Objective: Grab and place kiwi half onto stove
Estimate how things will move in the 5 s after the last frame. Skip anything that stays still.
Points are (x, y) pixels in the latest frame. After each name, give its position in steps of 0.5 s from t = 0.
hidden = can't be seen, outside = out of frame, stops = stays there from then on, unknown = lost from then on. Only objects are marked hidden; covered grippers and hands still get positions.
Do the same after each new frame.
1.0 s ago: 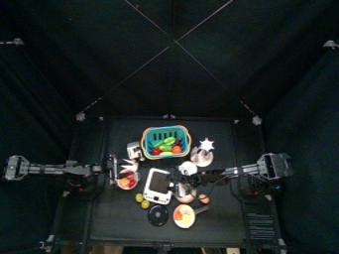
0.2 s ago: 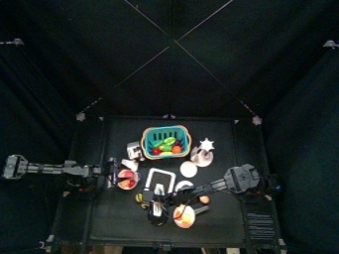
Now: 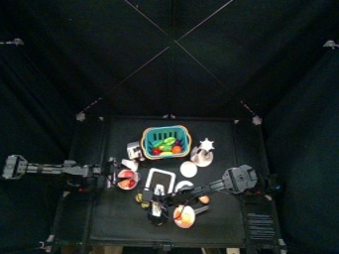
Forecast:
robot's right gripper: (148, 202) (148, 203) (146, 204) (146, 205) (146, 206) (147, 205) (151, 199) (163, 191) (166, 184) stops

